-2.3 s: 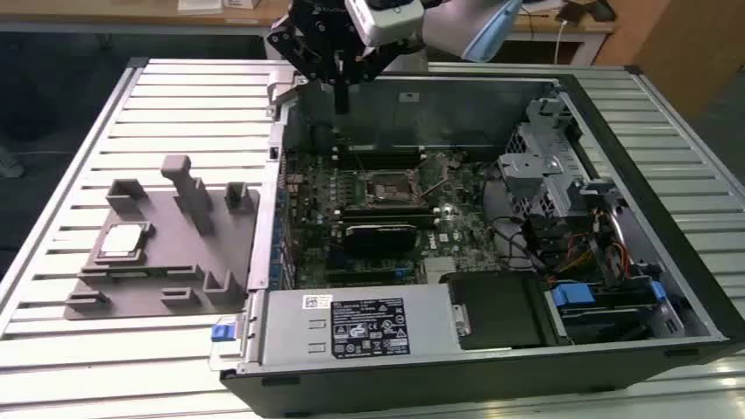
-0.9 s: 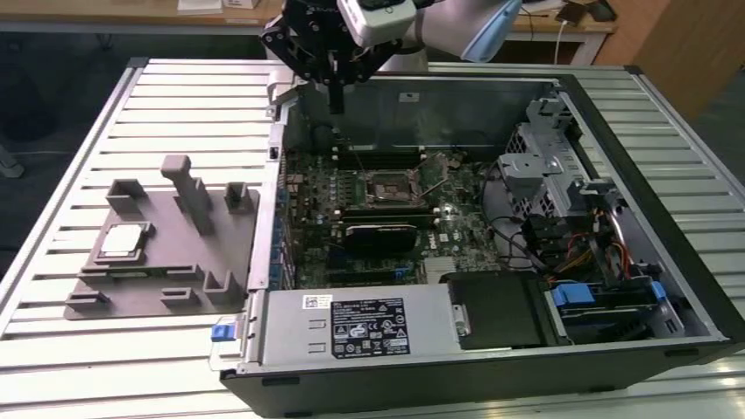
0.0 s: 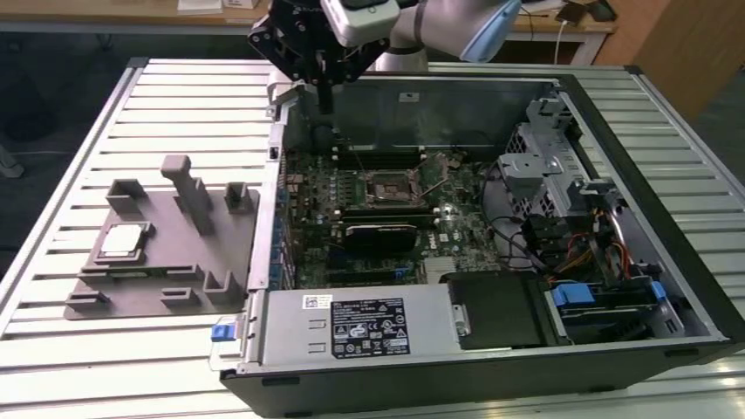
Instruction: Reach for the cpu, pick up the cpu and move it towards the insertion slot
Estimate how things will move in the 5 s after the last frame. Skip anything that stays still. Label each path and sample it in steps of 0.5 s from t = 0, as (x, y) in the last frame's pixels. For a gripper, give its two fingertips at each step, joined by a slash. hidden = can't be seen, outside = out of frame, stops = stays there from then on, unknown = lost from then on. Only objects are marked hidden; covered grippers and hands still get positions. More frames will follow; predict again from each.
black robot gripper: (324, 113)/(331, 113) (315, 114)/(322, 114) (306, 114)/(313, 114) (296, 115)/(303, 115) (285, 116)/(293, 116) (274, 118)/(282, 117) (263, 120)/(270, 119) (251, 121)/(258, 120) (239, 124)/(246, 122) (227, 126)/(234, 125) (216, 129)/(223, 128)

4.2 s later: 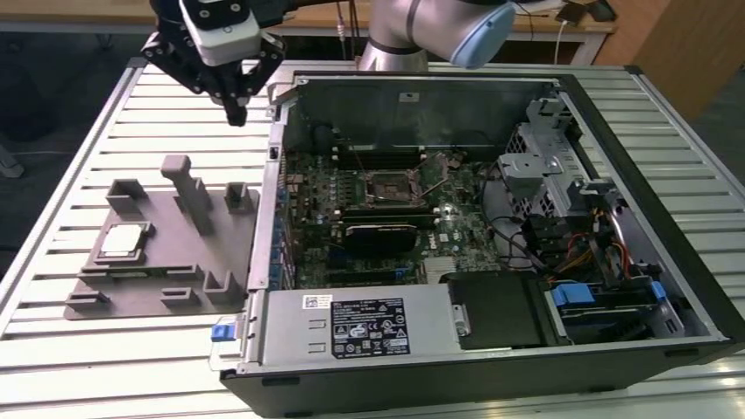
black robot gripper: (234, 125)/(241, 123) (223, 127)/(230, 126) (211, 130)/(218, 129) (200, 132)/(207, 131) (188, 135)/(195, 134) (177, 138)/(184, 136) (165, 140)/(173, 139) (154, 143)/(162, 141) (143, 145)/(151, 143) (133, 148)/(141, 146) (126, 151)/(134, 149)

